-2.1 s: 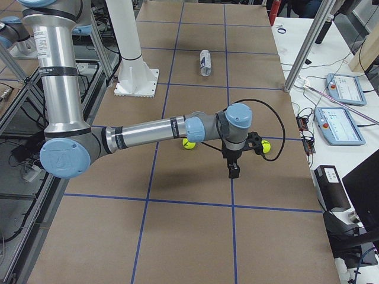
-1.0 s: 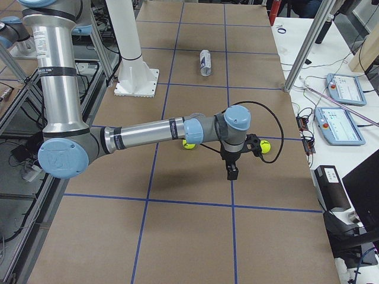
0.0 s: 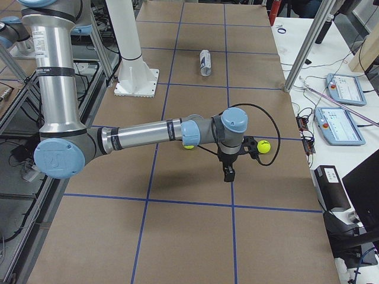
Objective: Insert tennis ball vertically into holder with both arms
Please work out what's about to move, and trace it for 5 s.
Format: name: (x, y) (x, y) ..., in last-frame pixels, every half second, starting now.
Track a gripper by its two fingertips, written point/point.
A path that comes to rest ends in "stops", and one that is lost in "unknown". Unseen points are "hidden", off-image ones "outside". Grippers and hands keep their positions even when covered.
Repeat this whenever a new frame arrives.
robot's left gripper: outside/(215, 2) (226, 1)/(222, 5) (231, 12)/(224, 15) (225, 33)/(216, 35) (215, 52)/(203, 54) (215, 59)/(203, 62) (217, 61)/(204, 64) (214, 61)/(201, 64) (212, 64)/(199, 66) (211, 68)/(199, 69) (213, 69)/(200, 71)

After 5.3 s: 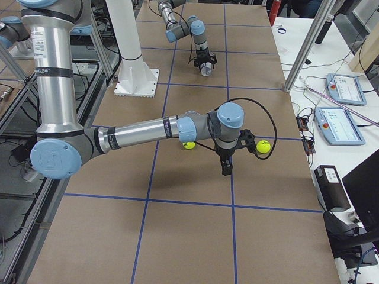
clear tennis ball can: (205, 63) (205, 64) (205, 64) (207, 64) (208, 64) (210, 64) (218, 62) (221, 63) (223, 64) (223, 65) (222, 67)
robot's left gripper: (213, 68)/(200, 71) (212, 69)/(200, 71) (212, 70)/(200, 72) (212, 71)/(200, 73) (213, 71)/(202, 73) (220, 68)/(209, 72) (227, 59)/(217, 66) (229, 54)/(220, 61) (232, 51)/(224, 58) (231, 52)/(224, 59) (231, 55)/(224, 61)
robot's right gripper: (220, 154)/(225, 173) (220, 154)/(225, 173) (220, 154)/(225, 173) (220, 154)/(225, 173) (220, 154)/(225, 173) (220, 153)/(226, 171) (220, 149)/(226, 167) (222, 142)/(227, 159) (220, 137)/(225, 155) (219, 132)/(222, 149) (217, 127)/(220, 143)

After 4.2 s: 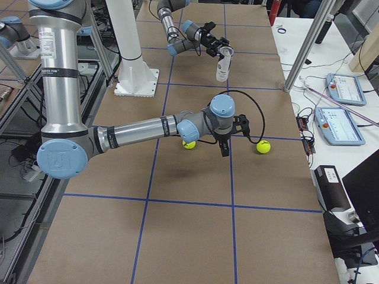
clear tennis ball can: (224, 64) (223, 66) (222, 68) (221, 70) (220, 71) stops
robot's left gripper: (232, 50)/(224, 57) (231, 54)/(224, 60) (230, 56)/(223, 62) (228, 56)/(221, 62) (228, 57)/(220, 63) stops
robot's right gripper: (220, 136)/(224, 153) (218, 128)/(221, 145) (217, 125)/(219, 142) (216, 124)/(219, 141) (216, 123)/(218, 140) (215, 121)/(217, 138) (215, 121)/(217, 138) (212, 121)/(213, 137) (194, 124)/(195, 139) (186, 133)/(187, 147) (188, 135)/(190, 148)

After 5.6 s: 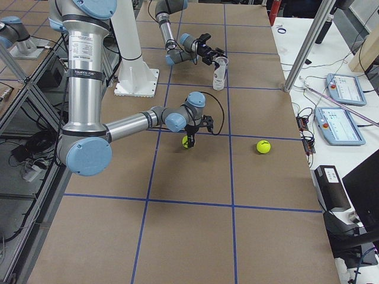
yellow tennis ball: (188, 141) (197, 120) (205, 101) (212, 84) (218, 68) (223, 57) (224, 56) (225, 56) (224, 56) stops
robot's right gripper: (188, 138)/(189, 147) (191, 127)/(192, 137) (208, 92)/(207, 100) (214, 72)/(213, 81) (219, 60)/(217, 69) (225, 52)/(223, 61) (227, 53)/(225, 61) (226, 52)/(223, 61) stops

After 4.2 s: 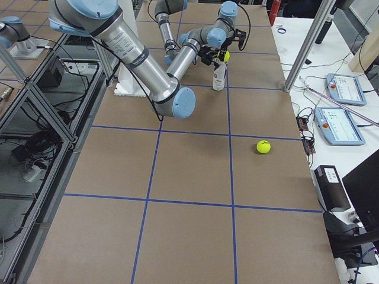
yellow tennis ball: (224, 56) (223, 58) (223, 59) (221, 64) (219, 79) (219, 82) stops
robot's right gripper: (224, 53)/(222, 61) (224, 53)/(221, 61) (225, 51)/(221, 62) (224, 50)/(221, 62) (224, 49)/(220, 61) (224, 52)/(221, 64) (230, 59)/(227, 72) (238, 79)/(236, 92) (254, 108)/(252, 120) (265, 133)/(264, 145) (266, 137)/(265, 149)

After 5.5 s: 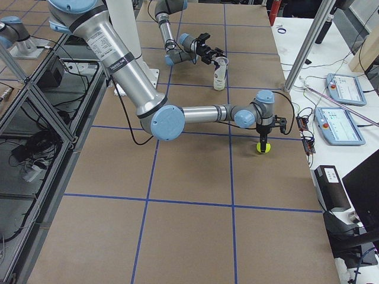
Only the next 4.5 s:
yellow tennis ball: (264, 147) (264, 147) (254, 120) (244, 90) (234, 72) (224, 56) (223, 56) (222, 56) (221, 62) (220, 72)
robot's right gripper: (263, 140)/(263, 152) (262, 143)/(262, 152) (261, 124)/(260, 132) (246, 89)/(242, 97) (230, 64)/(225, 72) (225, 52)/(221, 60) (224, 52)/(219, 59) stops

